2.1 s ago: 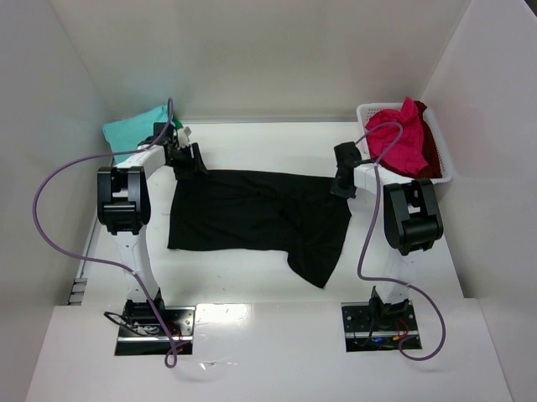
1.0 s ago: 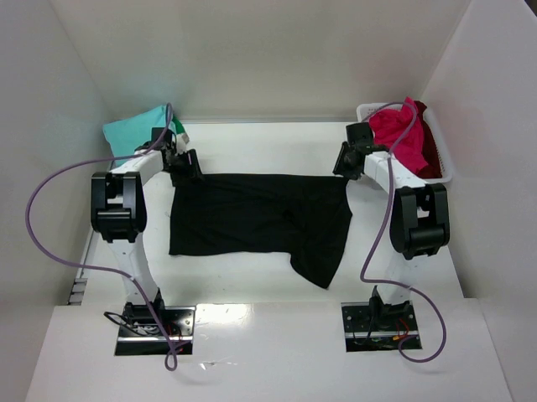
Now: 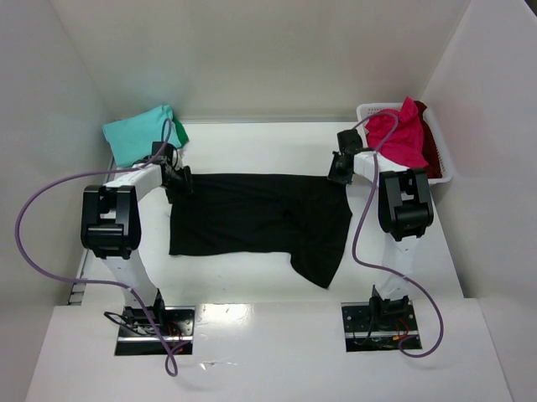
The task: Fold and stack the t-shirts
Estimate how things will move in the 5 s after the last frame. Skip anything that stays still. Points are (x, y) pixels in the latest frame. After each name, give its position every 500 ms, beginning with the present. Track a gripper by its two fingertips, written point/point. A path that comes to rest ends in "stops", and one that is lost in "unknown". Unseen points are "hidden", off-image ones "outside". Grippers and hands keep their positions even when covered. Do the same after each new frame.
robot's left gripper: (186, 202)/(197, 198) (182, 203)/(182, 203) (176, 203)/(176, 203) (170, 201)/(173, 200) (178, 201)/(184, 198) (181, 203)/(181, 203) (173, 204)/(173, 204) (166, 204)/(175, 201) (184, 175)/(184, 175) (195, 185)/(195, 185) (193, 178)/(193, 178)
robot's right gripper: (331, 184)/(331, 184) (331, 183)/(331, 183) (331, 177)/(331, 177) (334, 173)/(334, 173) (334, 173)/(334, 173) (333, 173)/(333, 173) (334, 173)/(334, 173) (333, 173)/(333, 173) (327, 171)/(332, 172) (328, 176)/(328, 176) (330, 175)/(330, 175)

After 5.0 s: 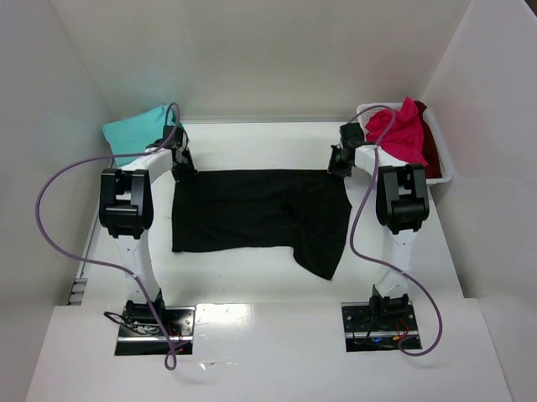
black t-shirt: (265, 214) (263, 208) (265, 198) (265, 193) stops
robot's left gripper: (194, 180)/(194, 180) (193, 172)/(193, 172) (197, 164)/(197, 164) (191, 161)/(202, 159) (170, 158)/(196, 151) (174, 208)/(197, 196) (173, 204)/(196, 191) (175, 206)/(198, 194) (173, 206)/(196, 194) (175, 218)/(194, 205) (176, 222)/(190, 212)
robot's right gripper: (329, 177)/(329, 177) (331, 169)/(331, 169) (330, 157)/(330, 157) (333, 140)/(337, 141) (338, 149)/(364, 157) (331, 206)/(352, 222) (318, 228)/(336, 249) (321, 239)/(336, 259) (323, 245)/(330, 254) (325, 249)/(325, 249) (331, 241)/(331, 241)

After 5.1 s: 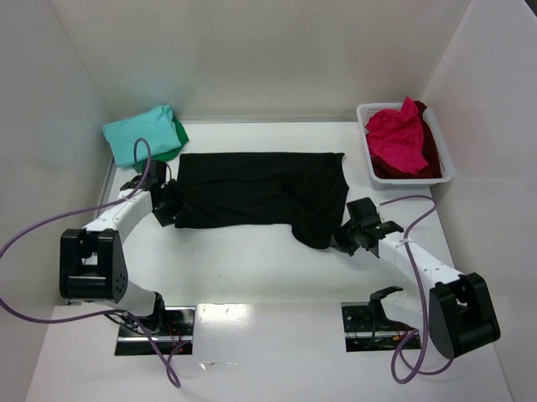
black t-shirt: (265, 193) (265, 193) (265, 193) (266, 193) (264, 187) (263, 182) (262, 180) (262, 179) (261, 177) stops
robot's left gripper: (176, 221)/(191, 210) (172, 231)/(187, 221) (174, 230)/(181, 225) (176, 225)/(176, 225) (173, 197)/(173, 197) (175, 188)/(175, 188) (176, 182)/(176, 182) (179, 177)/(179, 177) (181, 178)/(181, 178) (183, 175)/(183, 175) (183, 173)/(184, 172)
robot's right gripper: (330, 243)/(330, 243) (333, 244)/(333, 244) (335, 243)/(335, 243) (336, 245)/(336, 245) (343, 218)/(343, 218) (349, 194)/(349, 194) (342, 174)/(342, 174) (338, 165)/(338, 165) (335, 154)/(335, 154) (330, 158)/(330, 158) (327, 152)/(330, 155)

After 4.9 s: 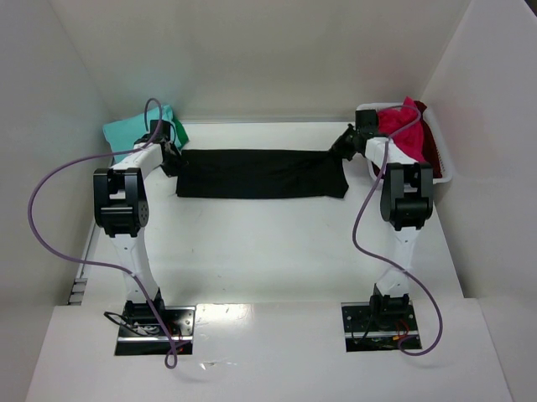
black t-shirt: (262, 174) (262, 173) (262, 173) (262, 173) (262, 173) (262, 173) (262, 173) (265, 175) (269, 182) (267, 196) (269, 204)
robot's left gripper: (183, 173)/(183, 173) (181, 172)/(187, 168) (172, 140)/(193, 130) (193, 161)/(215, 156) (196, 153)/(215, 163) (200, 162)/(215, 176) (205, 172)/(219, 184) (212, 177)/(227, 189) (212, 198)/(230, 206) (230, 235)/(250, 242) (251, 266)/(270, 275)
robot's right gripper: (330, 152)/(330, 152) (322, 147)/(332, 156) (316, 133)/(329, 139) (303, 165)/(322, 166) (305, 167)/(326, 170) (300, 166)/(322, 174) (299, 167)/(321, 176) (302, 167)/(324, 176) (302, 170)/(324, 179) (297, 159)/(318, 168) (275, 149)/(296, 157)

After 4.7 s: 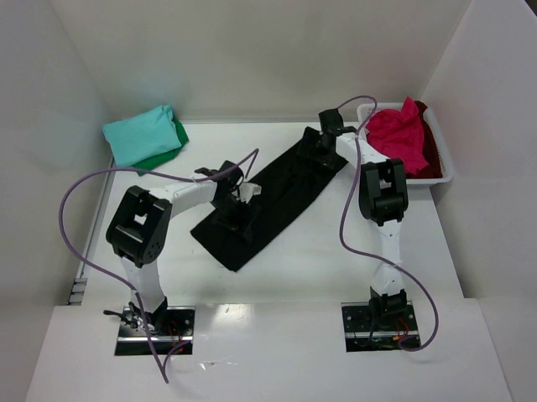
robot's left gripper: (231, 235)/(250, 242) (252, 266)/(270, 275) (237, 210)/(262, 217) (234, 231)/(258, 238) (240, 245)/(263, 250) (255, 252)/(279, 257) (254, 256)/(278, 258) (256, 274)/(280, 278) (257, 239)/(283, 242) (221, 239)/(246, 236) (221, 253)/(245, 249)
robot's right gripper: (297, 159)/(318, 168) (275, 149)/(296, 157) (273, 137)/(294, 145) (279, 167)/(300, 174) (271, 158)/(292, 166) (264, 149)/(285, 156) (269, 155)/(289, 161) (271, 162)/(292, 168) (276, 151)/(299, 157) (285, 226)/(307, 235) (291, 260)/(310, 272)

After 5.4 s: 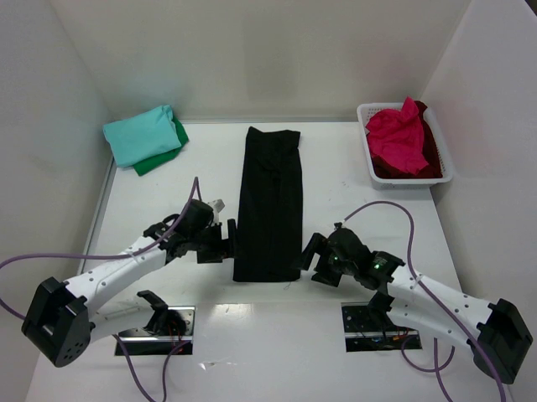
black t-shirt: (270, 208) (270, 208) (270, 208) (270, 208) (270, 208) (270, 203) (271, 192) (273, 184) (273, 180) stops
robot's left gripper: (223, 260)/(246, 256) (222, 271)/(243, 265) (224, 275)/(244, 269) (228, 277)/(245, 272) (233, 276)/(240, 274) (236, 275)/(236, 275) (247, 228)/(247, 228) (249, 196)/(249, 196) (246, 193)/(246, 193) (248, 184)/(248, 184) (245, 182)/(250, 181)
robot's right gripper: (292, 265)/(311, 277) (290, 272)/(308, 282) (291, 272)/(304, 279) (290, 273)/(299, 277) (293, 273)/(296, 275) (292, 269)/(292, 269) (297, 225)/(297, 225) (296, 197)/(296, 197) (291, 191)/(291, 191) (292, 183)/(292, 183) (290, 178)/(295, 181)

